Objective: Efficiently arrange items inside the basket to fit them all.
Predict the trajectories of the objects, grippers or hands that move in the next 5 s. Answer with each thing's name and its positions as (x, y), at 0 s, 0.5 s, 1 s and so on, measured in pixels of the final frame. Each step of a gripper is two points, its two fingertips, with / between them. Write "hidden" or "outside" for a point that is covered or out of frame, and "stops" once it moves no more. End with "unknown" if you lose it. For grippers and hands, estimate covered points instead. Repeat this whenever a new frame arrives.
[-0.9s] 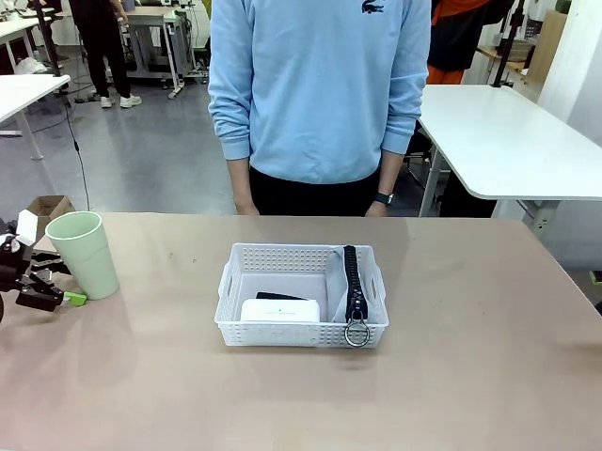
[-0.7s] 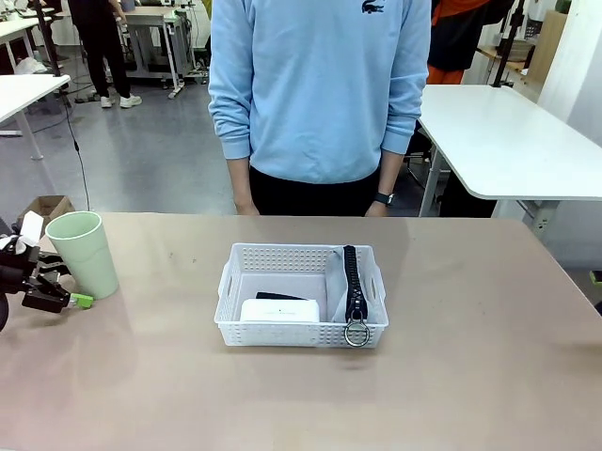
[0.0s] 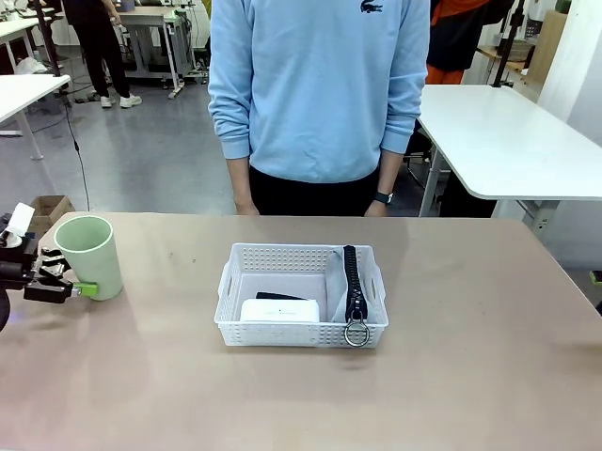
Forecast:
light green cup: (90, 256) (90, 255) (90, 255) (92, 255) (94, 254) (91, 251) (70, 250) (68, 245) (86, 243) (170, 241) (242, 263)
robot's left gripper: (96, 293)/(101, 267) (95, 288)/(100, 263) (94, 282)/(99, 257) (97, 277)/(103, 252) (103, 267)/(106, 253) (104, 267)/(107, 251) (81, 265)/(85, 253) (76, 270)/(86, 238) (77, 270)/(86, 238) (179, 268)/(184, 234) (253, 297)/(252, 259)

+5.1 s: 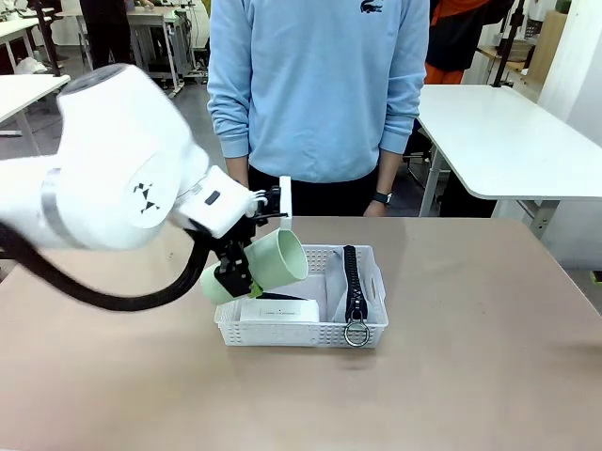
light green cup: (257, 267) (263, 245) (273, 249) (276, 255) (278, 265) (279, 269) (280, 277) (280, 272) (279, 276) stops
robot's left gripper: (257, 292)/(257, 254) (262, 265)/(263, 228) (275, 271)/(276, 237) (278, 275)/(278, 242) (279, 285)/(280, 253) (279, 287)/(280, 255) (280, 288)/(281, 252) (283, 286)/(284, 250) (281, 268)/(281, 230) (124, 223)/(135, 196) outside/(1, 234)

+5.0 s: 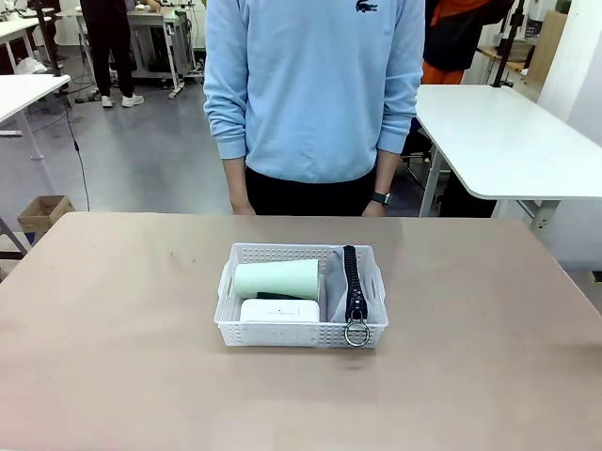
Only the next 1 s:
robot's left gripper: outside/(1, 234) outside outside

